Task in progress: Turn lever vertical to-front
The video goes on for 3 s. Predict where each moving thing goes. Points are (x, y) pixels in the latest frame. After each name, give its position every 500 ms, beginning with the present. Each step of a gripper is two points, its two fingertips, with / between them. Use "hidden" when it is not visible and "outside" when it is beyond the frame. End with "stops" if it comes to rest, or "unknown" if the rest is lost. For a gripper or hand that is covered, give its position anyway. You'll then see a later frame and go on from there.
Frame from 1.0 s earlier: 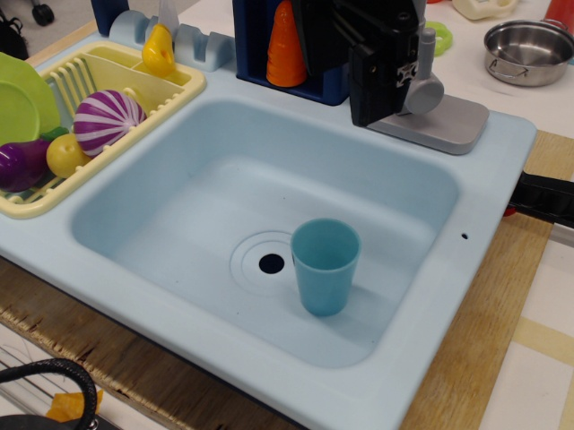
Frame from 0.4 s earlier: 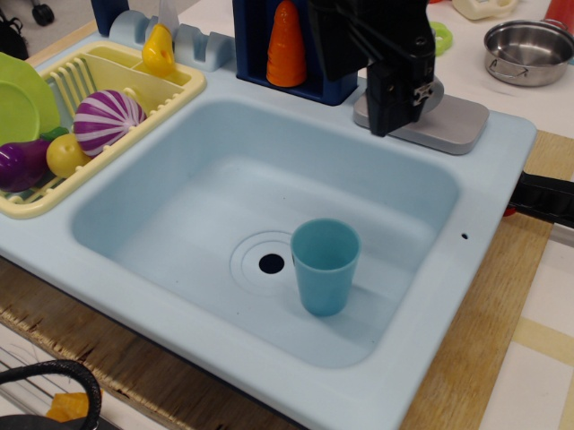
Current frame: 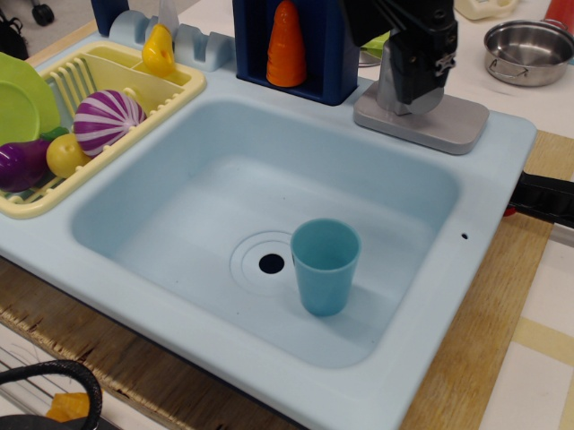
grey faucet lever: (424, 79) (424, 79) (424, 79) (424, 80) (422, 83) (413, 90) (413, 94)
black robot gripper: (360, 44)/(405, 102) (399, 34)/(446, 93) (415, 38)/(446, 76) (410, 41)/(424, 58) (404, 51)/(417, 65) (359, 103)/(371, 116) (329, 213)/(340, 223)

